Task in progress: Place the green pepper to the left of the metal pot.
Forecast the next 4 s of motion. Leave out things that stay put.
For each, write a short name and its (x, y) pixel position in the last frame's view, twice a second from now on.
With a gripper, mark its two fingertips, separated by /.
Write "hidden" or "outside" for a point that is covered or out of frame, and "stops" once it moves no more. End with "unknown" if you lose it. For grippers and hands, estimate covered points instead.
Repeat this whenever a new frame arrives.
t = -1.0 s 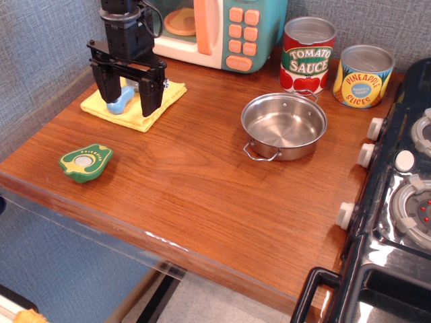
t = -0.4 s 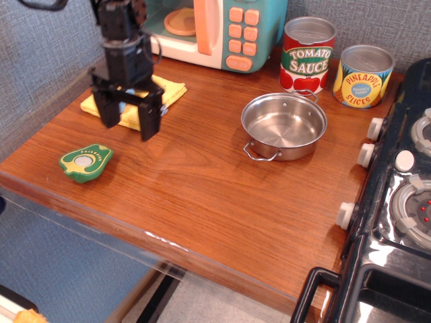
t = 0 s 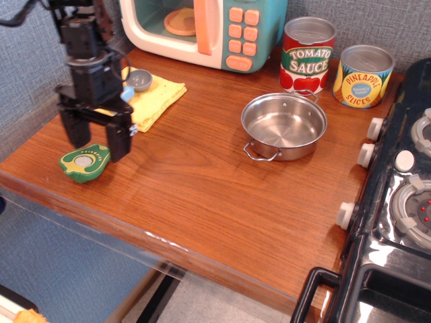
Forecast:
green toy pepper half: (86, 163) (85, 165) (84, 166) (94, 150) (151, 108) (189, 101) (189, 109) (195, 113) (201, 117)
black robot gripper: (80, 146)/(118, 160) (79, 155)/(113, 169) (77, 165)/(108, 177) (98, 153)/(118, 160) (155, 112)/(175, 118) (190, 107)/(208, 112) (186, 108)/(207, 114) (181, 94)/(211, 101) (176, 79)/(215, 88)

